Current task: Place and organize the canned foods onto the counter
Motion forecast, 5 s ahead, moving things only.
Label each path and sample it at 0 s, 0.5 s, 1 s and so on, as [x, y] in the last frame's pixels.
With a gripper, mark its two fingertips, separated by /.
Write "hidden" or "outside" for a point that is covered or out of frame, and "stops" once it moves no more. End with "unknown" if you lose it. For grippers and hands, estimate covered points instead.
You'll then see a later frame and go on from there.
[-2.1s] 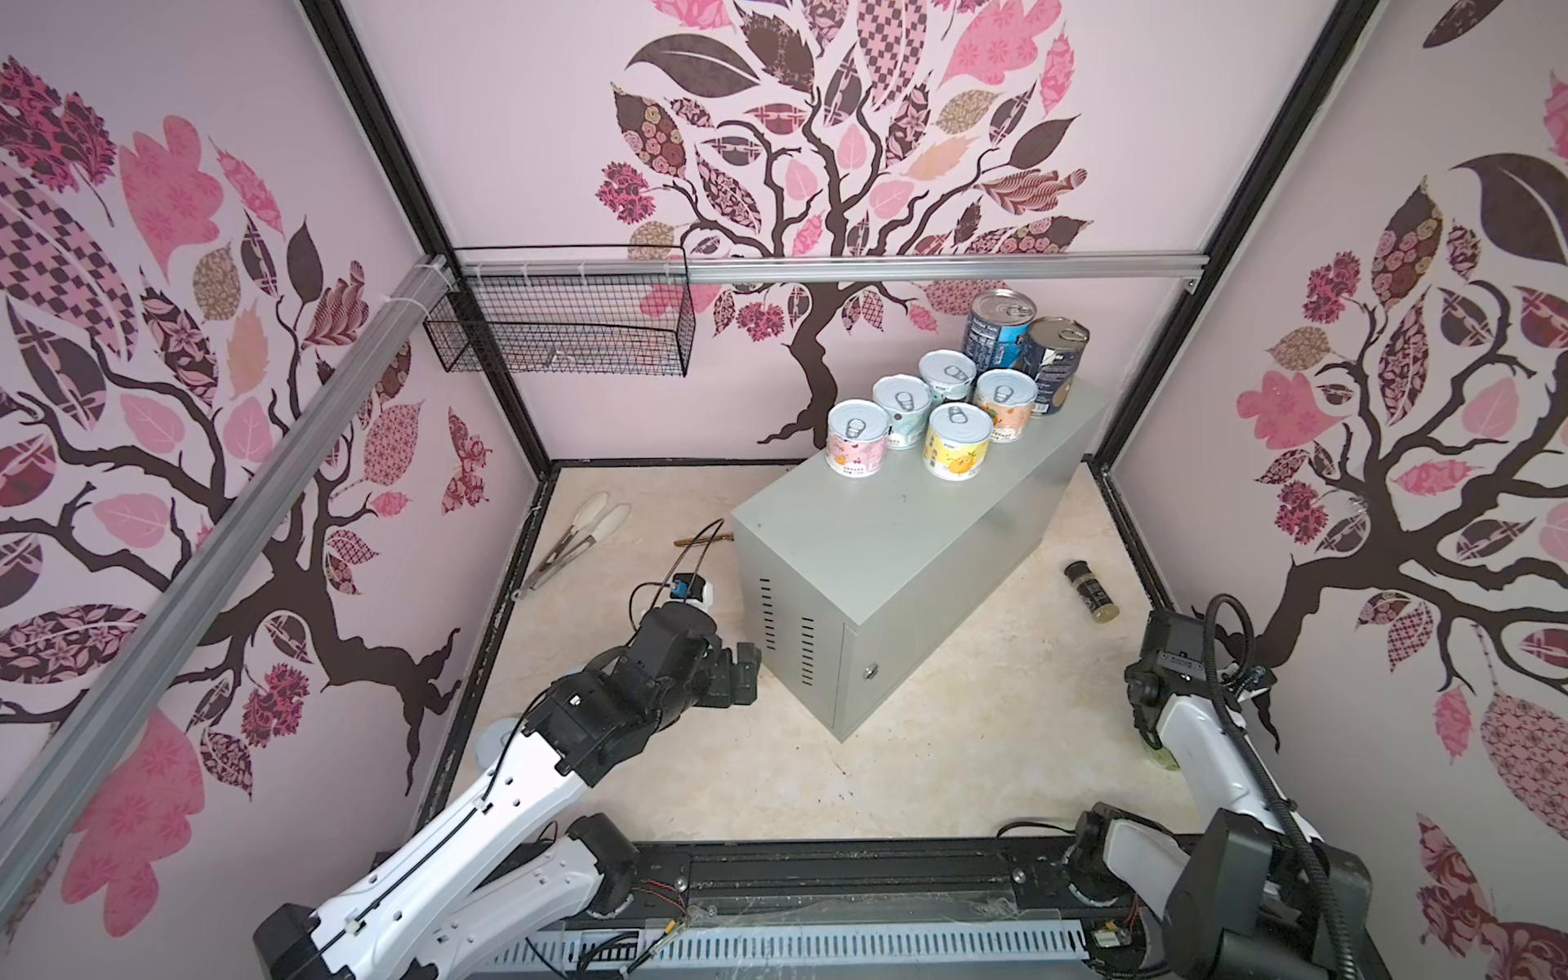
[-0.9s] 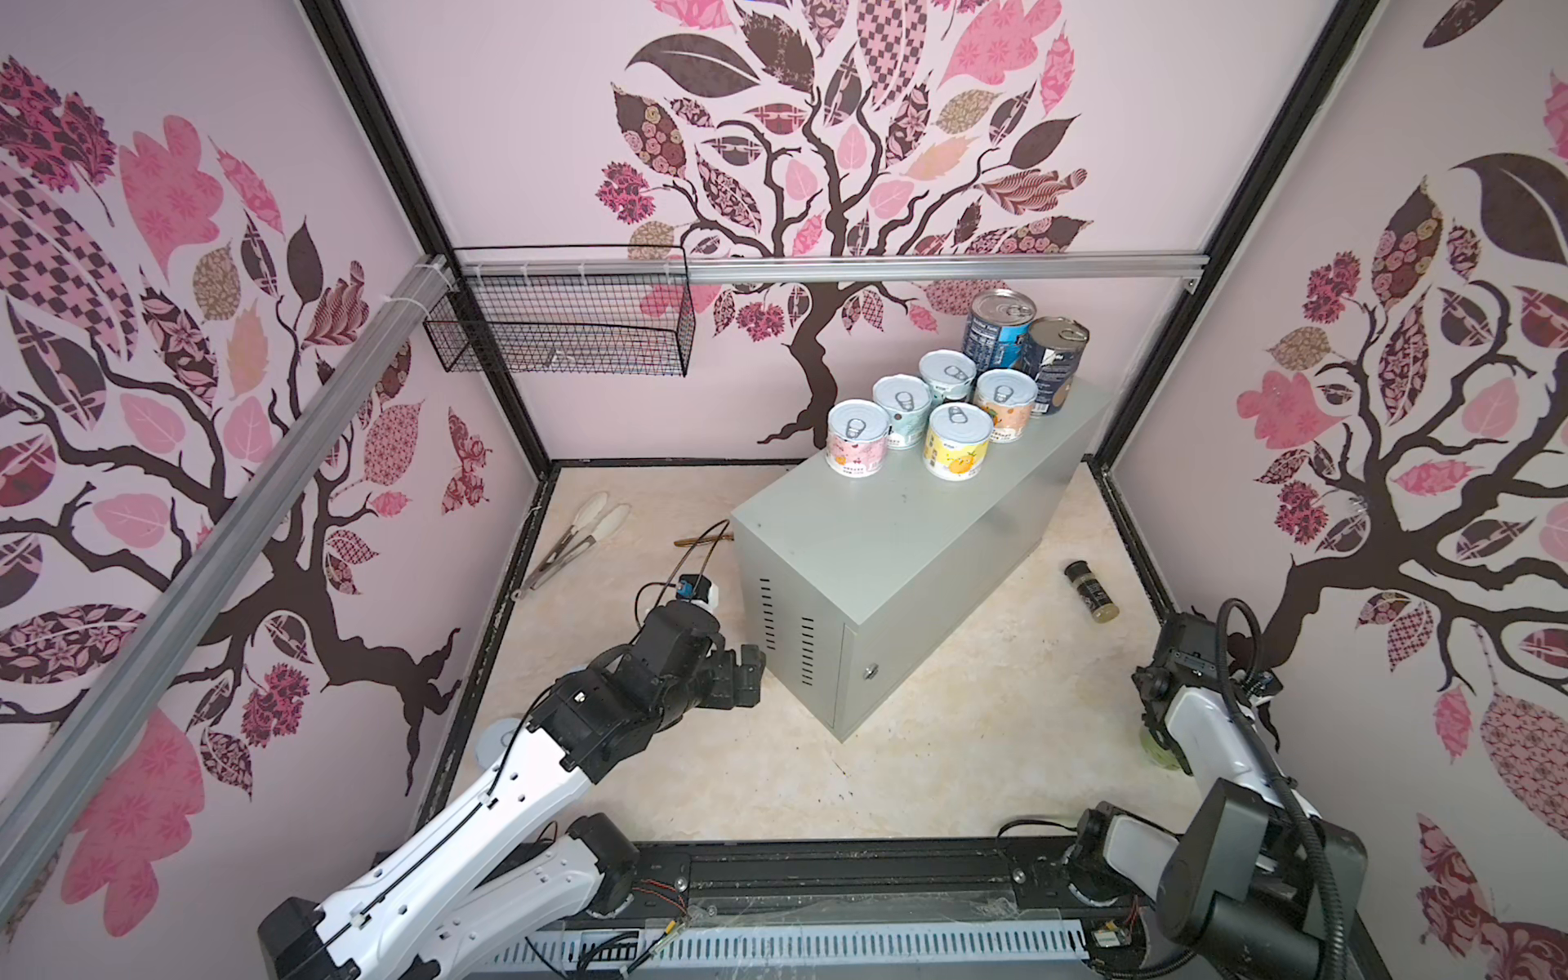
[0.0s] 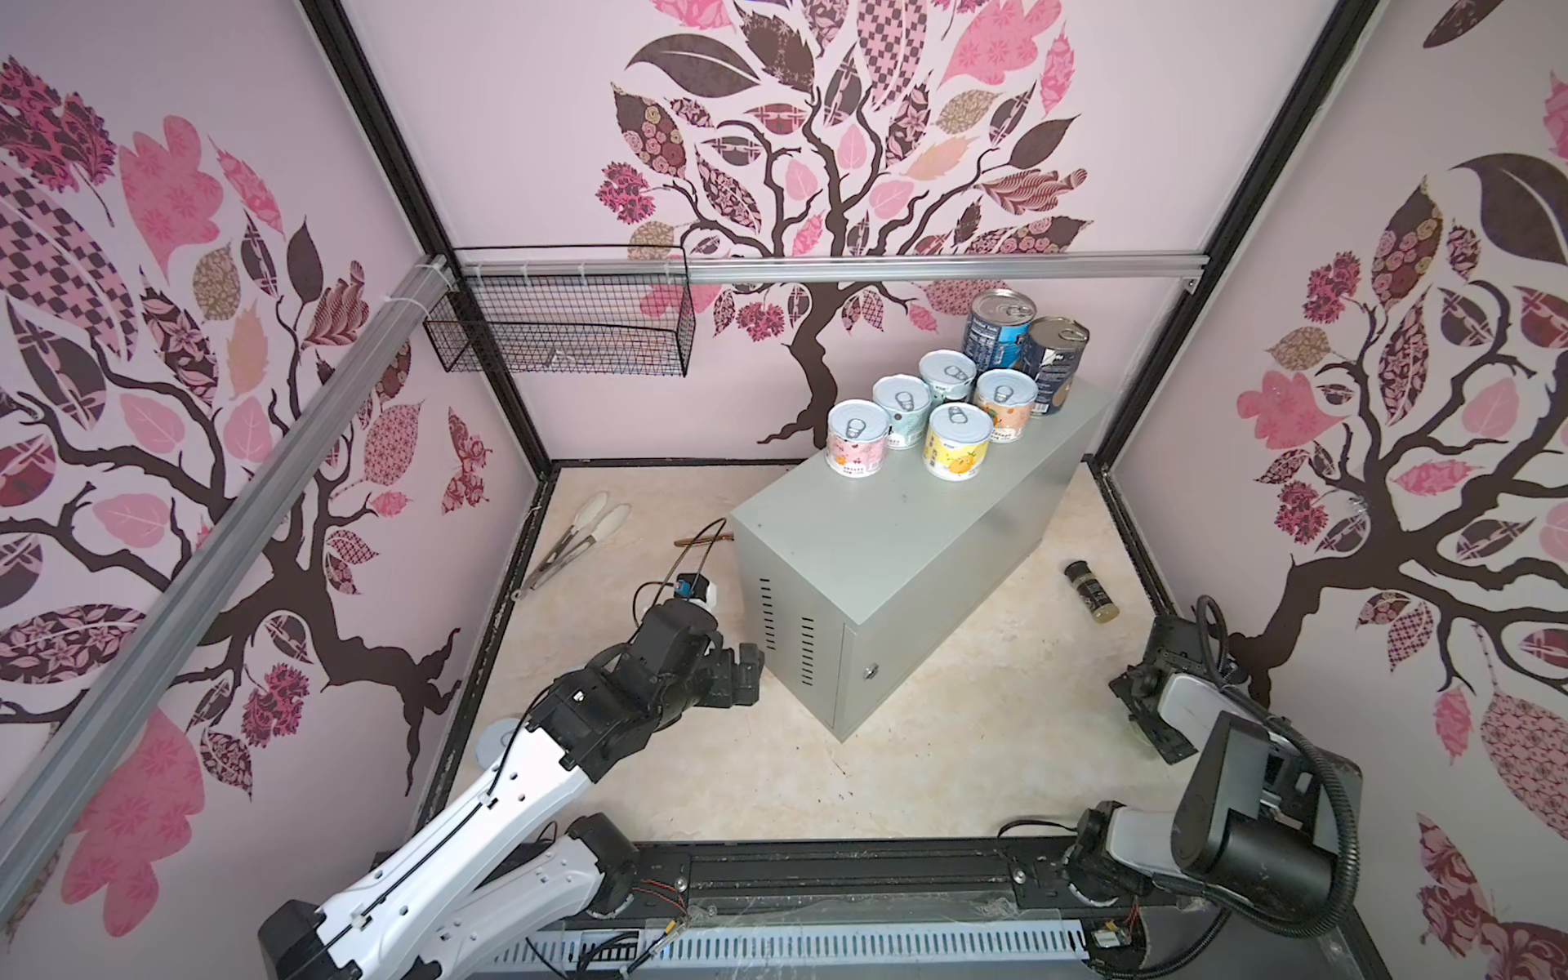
green-label can: hidden hidden [1077, 659] [1055, 623] [1055, 556] [1014, 501] hidden hidden hidden hidden [899, 475]
robot's left gripper: [698, 656]/[762, 659] [696, 653]/[760, 656] [696, 646]/[759, 651] [689, 642]/[754, 648] [655, 591]/[729, 599] [632, 561]/[711, 569] [641, 582]/[716, 587] [656, 598]/[727, 603] [665, 601]/[734, 607] [666, 601]/[734, 607] [659, 588]/[726, 595]
robot's right gripper: [1139, 695]/[1177, 744] [1108, 673]/[1143, 713] [1063, 636]/[1098, 667] [1032, 603]/[1063, 629] [1029, 536]/[1060, 554] [1014, 475]/[1051, 482] [862, 495]/[911, 476] [871, 503]/[923, 478] [866, 489]/[922, 463] [858, 483]/[926, 451] [889, 458]/[965, 431]

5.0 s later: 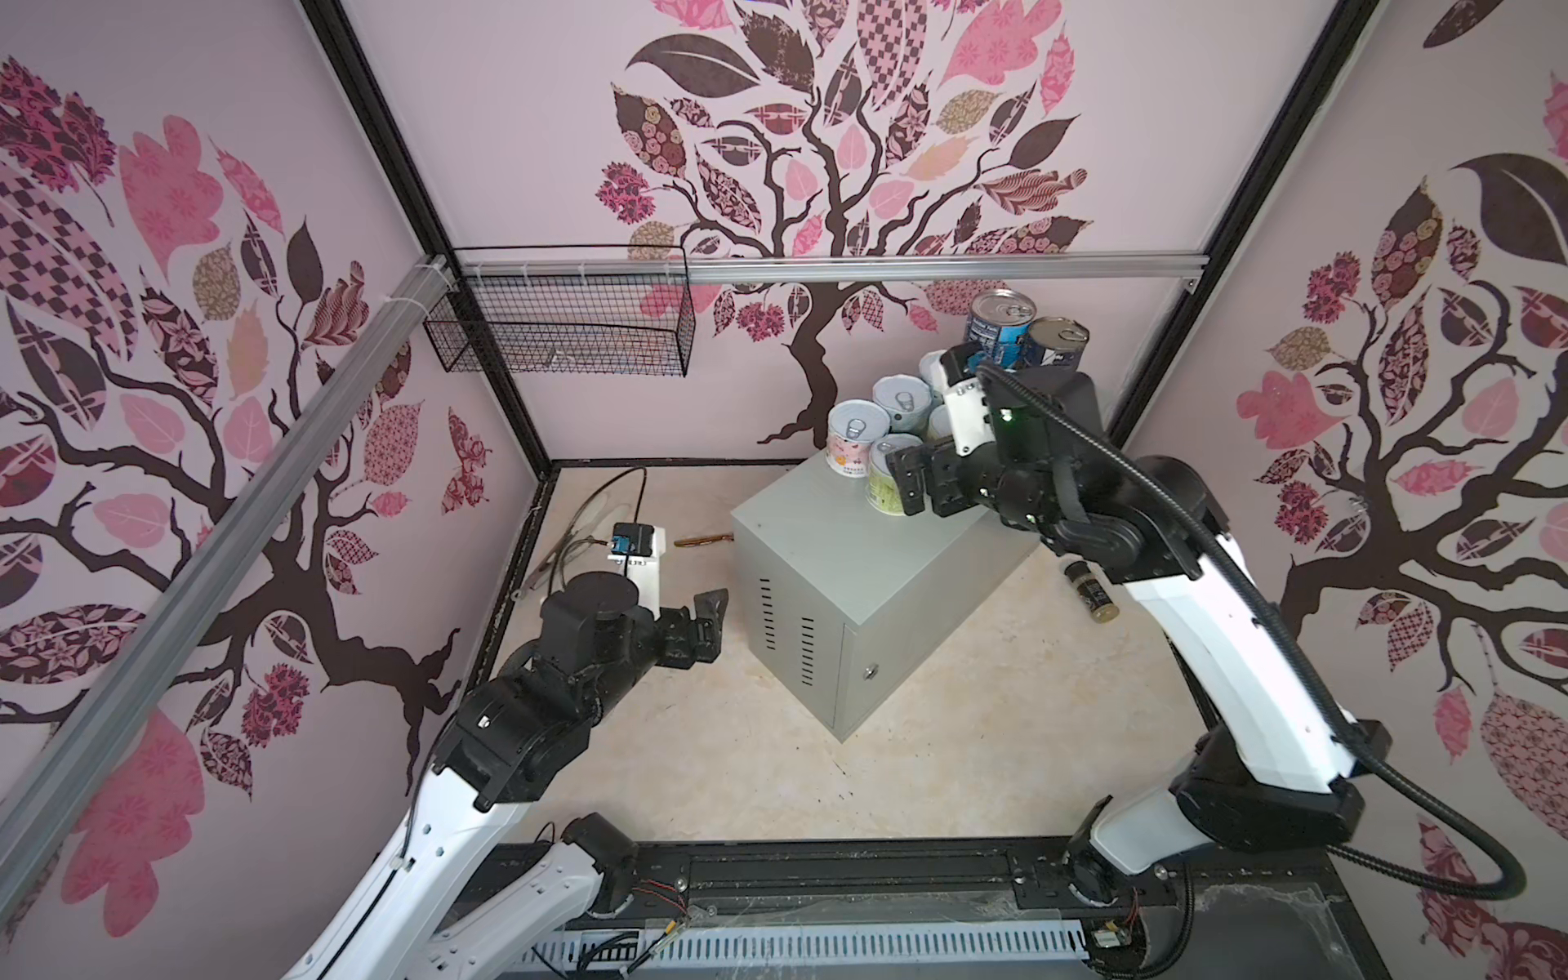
robot's left gripper: [659, 588]/[726, 595] [727, 518]/[765, 528] [802, 504]/[829, 513] [844, 489]/[868, 497] [860, 484]/[884, 492] [863, 477]/[889, 485] [794, 446]/[840, 456] [658, 521]/[734, 519] [597, 612]/[661, 579] [581, 657]/[636, 612] [557, 703]/[604, 652]
robot's right gripper: [889, 458]/[965, 431] [989, 468]/[1072, 462] [1013, 466]/[1038, 471] [980, 457]/[991, 461] [969, 455]/[980, 459] [994, 456]/[1011, 460] [1015, 484]/[1041, 489] [1024, 581]/[1062, 587] [987, 653]/[1033, 670] [972, 662]/[1016, 684] [960, 652]/[1004, 668]

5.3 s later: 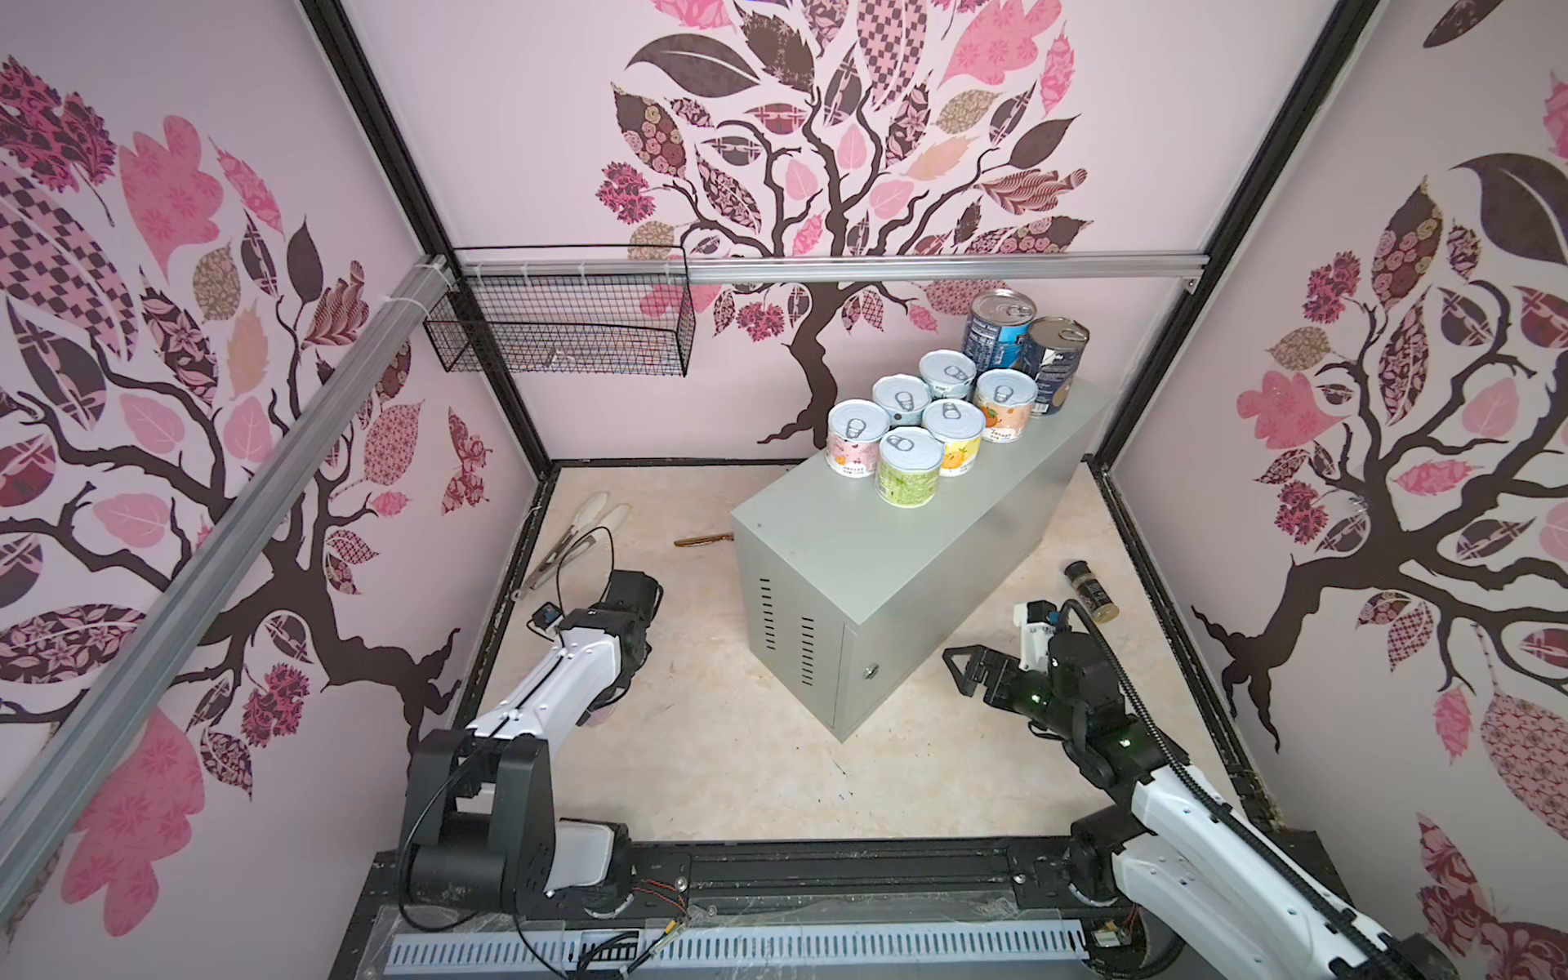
pink-label can: [588, 701] [586, 706] [584, 712] [583, 715] [583, 715] [583, 715] hidden hidden [638, 645] [646, 635] [647, 630]
robot's left gripper: [566, 702]/[612, 655] [554, 691]/[595, 648] [553, 686]/[592, 644] [561, 692]/[607, 644] [560, 704]/[601, 657] [588, 680]/[629, 641] [632, 681]/[669, 648] [620, 672]/[666, 634] [596, 640]/[647, 605] [614, 643]/[664, 615] [624, 642]/[661, 623]

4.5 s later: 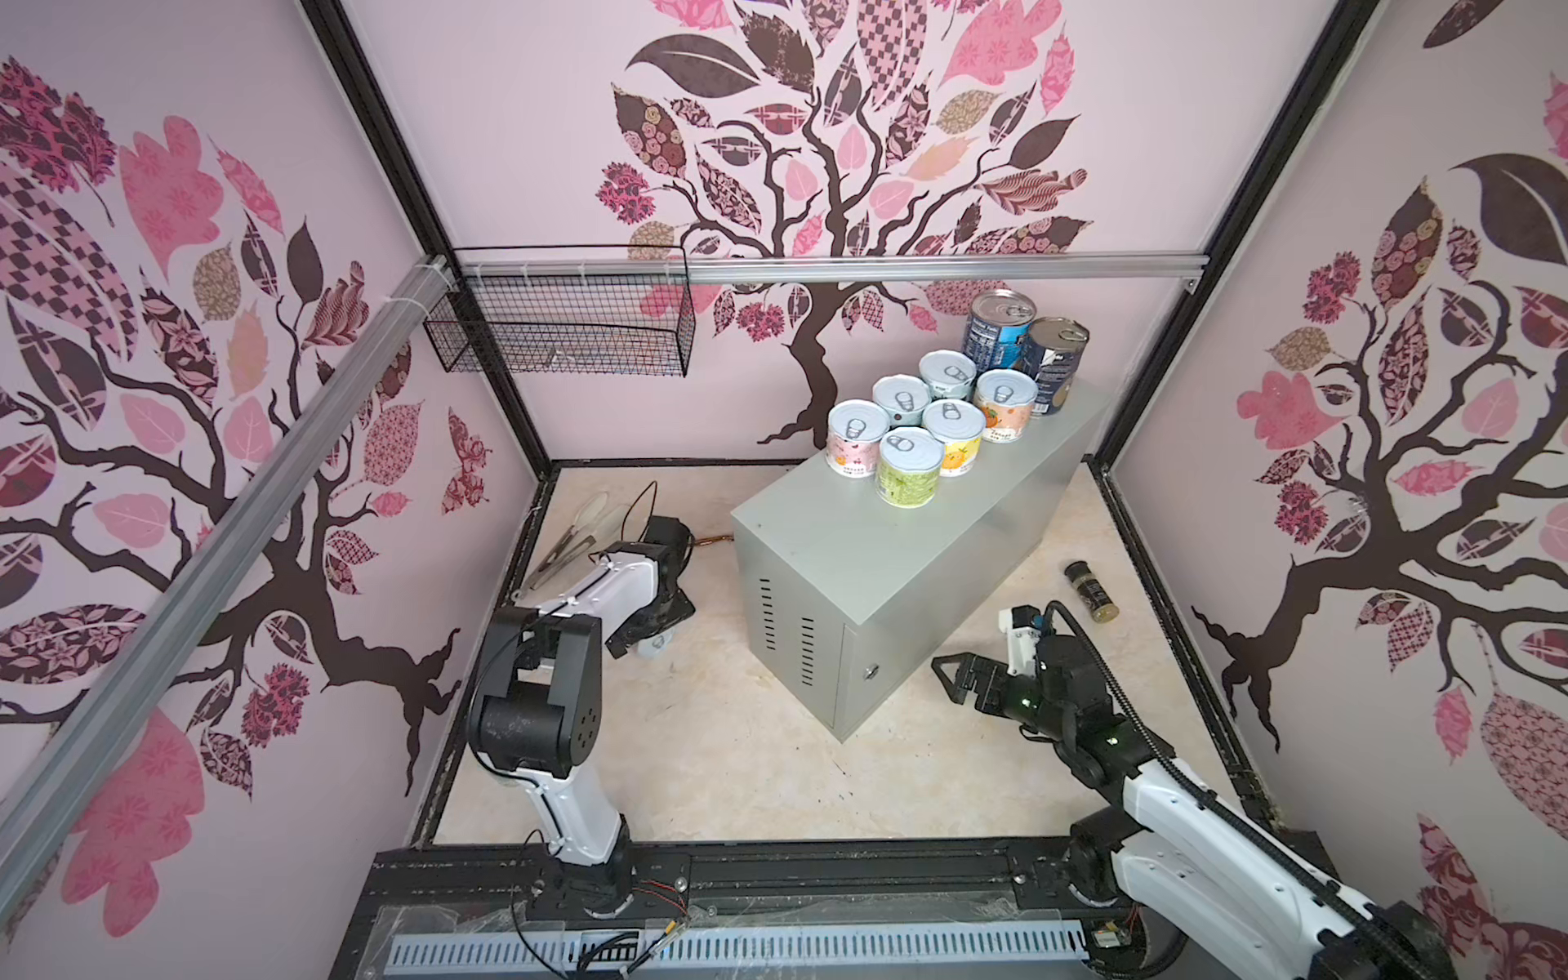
pink-label can: [647, 635] [647, 630] [652, 622] [639, 583] [643, 545] [659, 559] stops
robot's left gripper: [615, 644]/[664, 616] [624, 642]/[662, 623] [634, 638]/[665, 608] [630, 590]/[633, 548] [656, 556]/[643, 518] [676, 572]/[660, 537] [658, 587]/[640, 538] [583, 547]/[605, 495] [610, 570]/[664, 551] [619, 562]/[673, 547] [622, 564]/[676, 551]
robot's right gripper: [932, 663]/[974, 674] [932, 663]/[974, 674] [936, 662]/[979, 672] [941, 668]/[988, 678] [945, 677]/[996, 690] [956, 667]/[1009, 681] [957, 673]/[1010, 687] [954, 676]/[1005, 690] stops

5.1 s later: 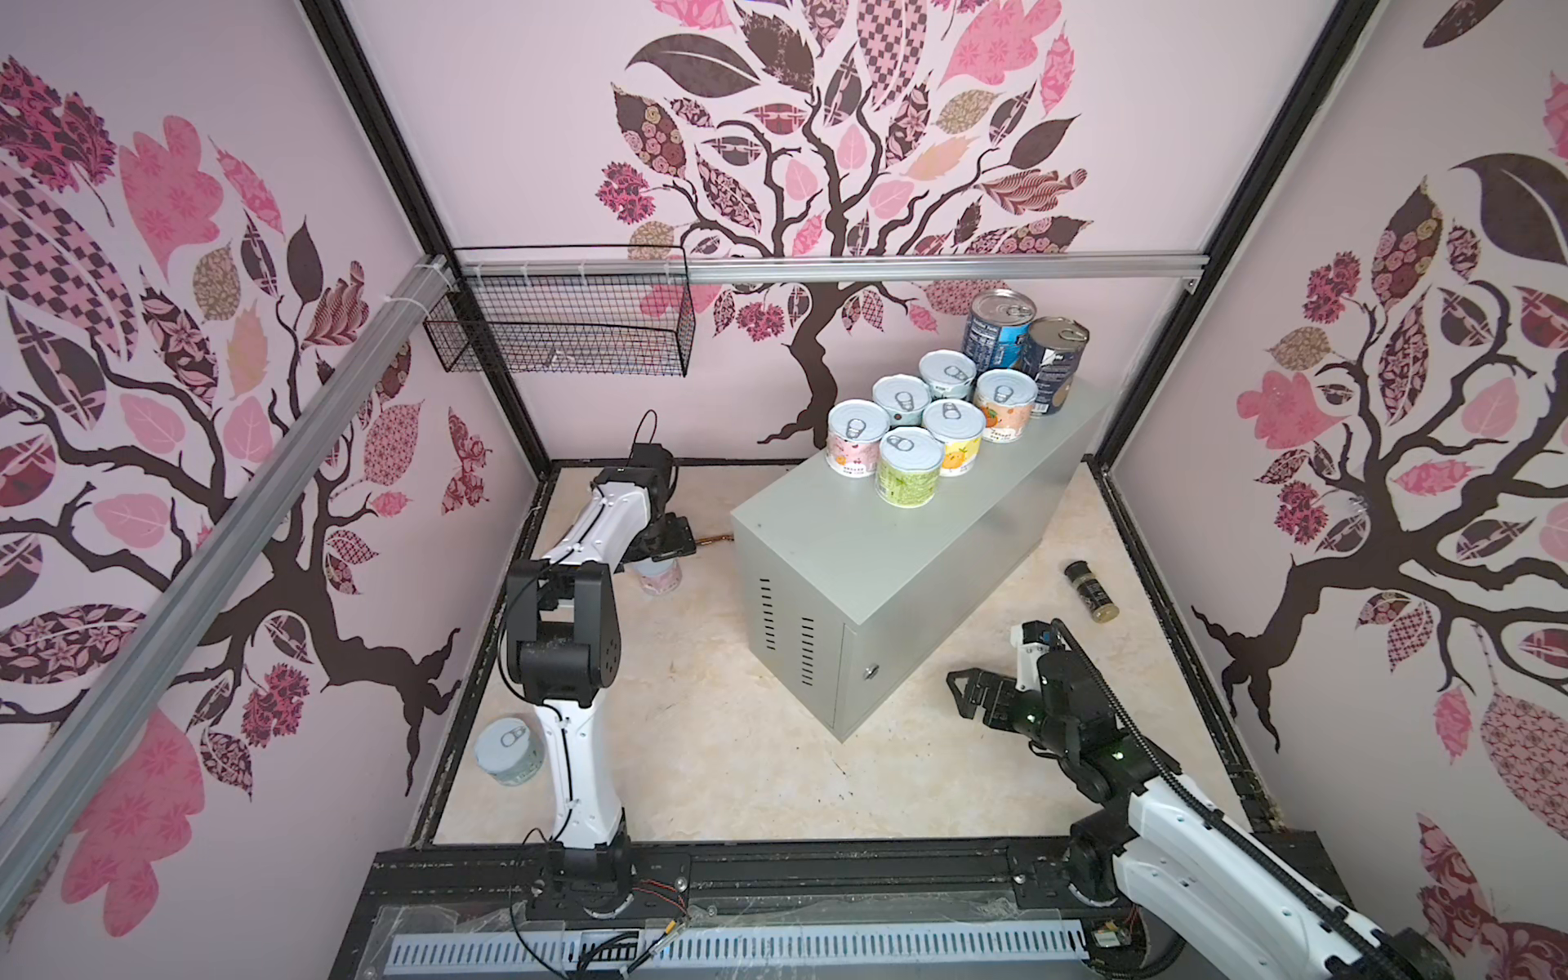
pink-label can: [657, 566] [657, 566] [657, 566] [656, 567] [654, 576] hidden hidden [697, 536] [754, 525] [780, 505] [798, 495]
robot's left gripper: [621, 565]/[675, 551] [624, 573]/[675, 559] [631, 569]/[673, 557] [633, 579]/[674, 567] [631, 582]/[669, 569] [628, 550]/[669, 532] [627, 552]/[671, 533] [677, 534]/[730, 534] [725, 517]/[781, 536] [761, 495]/[815, 515] [788, 474]/[840, 494]
robot's right gripper: [947, 678]/[996, 688] [948, 679]/[997, 689] [950, 678]/[999, 688] [951, 678]/[1000, 688] [953, 670]/[1002, 680] [957, 654]/[1006, 663] [968, 633]/[1018, 640] [985, 622]/[1036, 627] stops

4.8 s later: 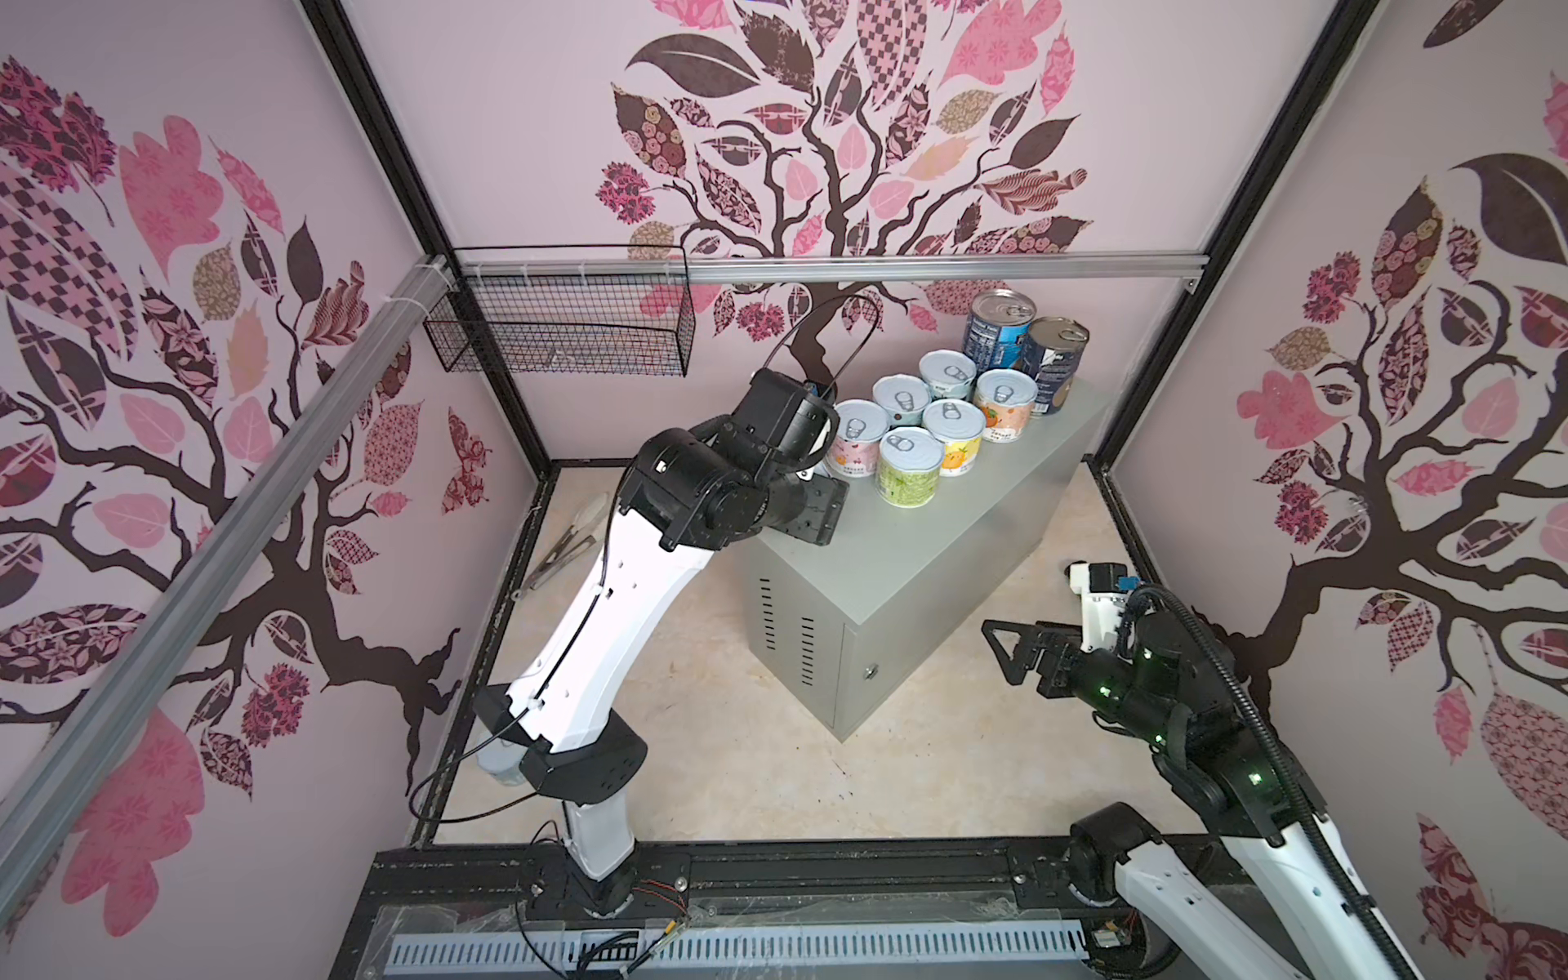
pink-label can: [791, 497] [807, 493] [816, 488] [816, 488] [816, 488] [816, 488] [816, 488] [818, 480] stops
robot's left gripper: [778, 484]/[830, 504] [786, 465]/[849, 490] [773, 440]/[845, 466] [711, 473]/[778, 492] [739, 498]/[777, 505] [755, 499]/[789, 505] [761, 502]/[795, 507] [766, 505]/[799, 510] [764, 505]/[796, 510] [694, 498]/[754, 500] [626, 564]/[697, 548]
robot's right gripper: [982, 625]/[1033, 626] [979, 621]/[1030, 622] [987, 607]/[1037, 604] [987, 579]/[1035, 570] [950, 557]/[976, 546] [870, 556]/[891, 544] [841, 534]/[851, 529] [826, 517]/[836, 513] [819, 508]/[831, 504] [885, 514]/[913, 502] [959, 598]/[1007, 584]

